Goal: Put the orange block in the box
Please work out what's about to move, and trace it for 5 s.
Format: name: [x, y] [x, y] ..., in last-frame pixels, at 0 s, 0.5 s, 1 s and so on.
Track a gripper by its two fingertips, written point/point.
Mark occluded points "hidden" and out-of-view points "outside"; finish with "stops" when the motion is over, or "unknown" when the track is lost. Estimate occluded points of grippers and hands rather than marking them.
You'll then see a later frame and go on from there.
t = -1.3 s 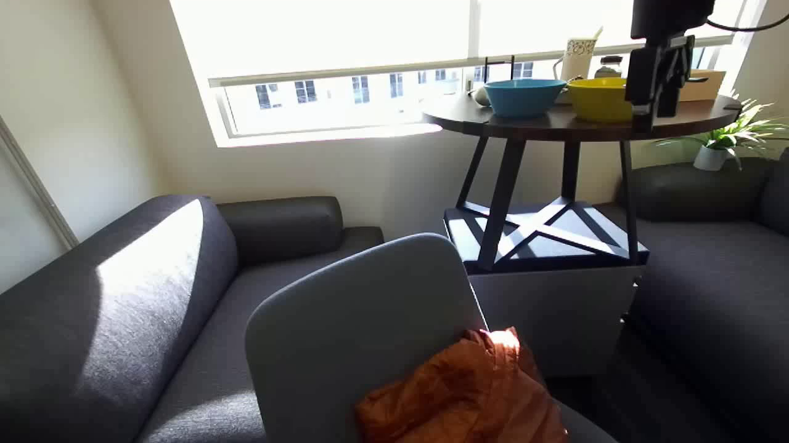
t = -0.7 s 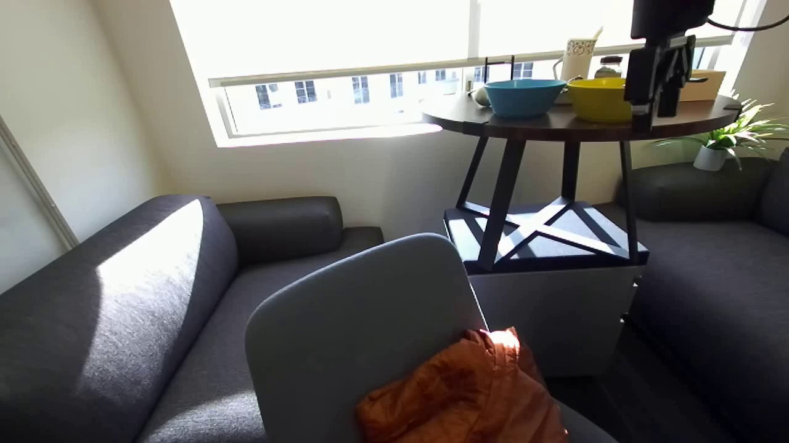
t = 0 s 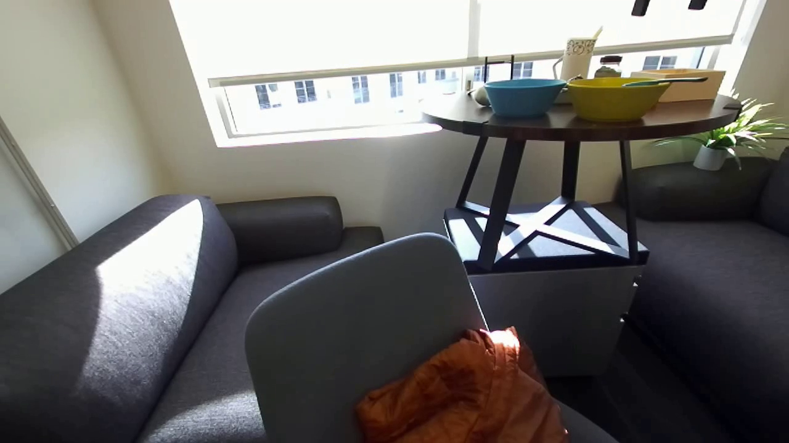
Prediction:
gripper: [693, 10]/[639, 17] outside [715, 32]/[673, 35] [712, 32]/[670, 35] [709, 42]/[668, 46] [703, 61]/[658, 64] [689, 77]/[644, 77] [669, 85]/[628, 85] [660, 94]/[627, 95] [646, 99]/[631, 99] [649, 86]/[635, 87]

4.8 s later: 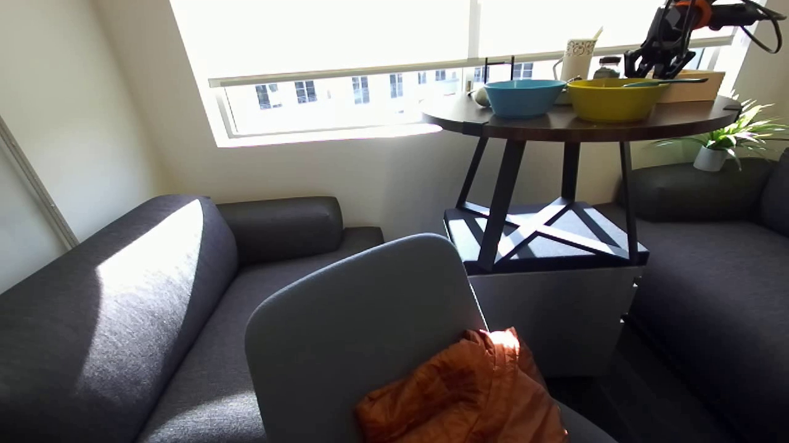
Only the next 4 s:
orange block: hidden [656, 57] [673, 43] [682, 50] [672, 55] [668, 68] hidden hidden hidden
gripper: [647, 97]/[633, 98] [660, 59]/[645, 60] [681, 42]/[666, 42] [690, 50]/[675, 51] [678, 54]/[664, 55] [673, 68]/[660, 69] [678, 77]/[664, 78] [679, 83]/[662, 84] [701, 45]/[664, 48]

